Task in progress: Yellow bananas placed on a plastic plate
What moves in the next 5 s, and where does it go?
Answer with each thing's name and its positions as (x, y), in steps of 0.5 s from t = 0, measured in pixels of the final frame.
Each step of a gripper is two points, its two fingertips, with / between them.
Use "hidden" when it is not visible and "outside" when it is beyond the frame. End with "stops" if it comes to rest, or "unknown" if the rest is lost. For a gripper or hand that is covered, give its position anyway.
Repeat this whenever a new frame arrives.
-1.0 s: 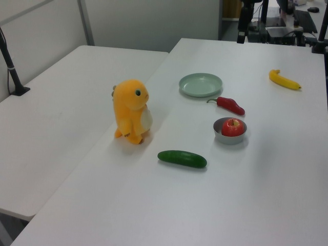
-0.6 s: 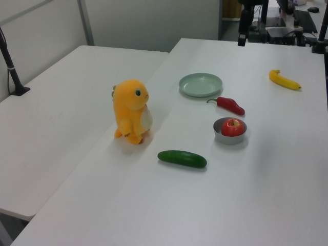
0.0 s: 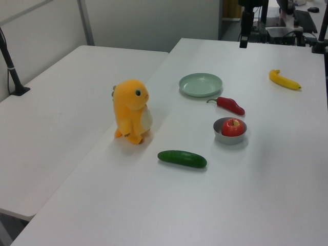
yellow banana: (283, 81) (283, 81) (283, 81) (283, 81) (283, 81) (283, 81) (283, 81) (283, 81) (283, 80) (278, 75) (265, 66)
gripper: (246, 40)/(245, 48) (246, 43)/(248, 51) (247, 50)/(253, 58) (257, 38)/(260, 46) (269, 38)/(266, 45) (275, 60)/(269, 67) (279, 68)/(273, 76) (281, 72)/(275, 79) (282, 77)/(278, 82) (281, 78)/(279, 81) (264, 68)/(262, 70)

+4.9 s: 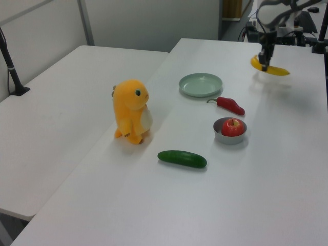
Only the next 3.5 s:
yellow banana: (268, 67) (240, 60) (207, 72) (202, 80) (198, 83) stops
gripper: (267, 69)/(265, 71) (237, 60)/(233, 61) (206, 68)/(201, 69) (201, 75)/(196, 76) (205, 75)/(192, 77) (209, 51)/(195, 52) (242, 17)/(227, 16) (255, 22)/(242, 25)

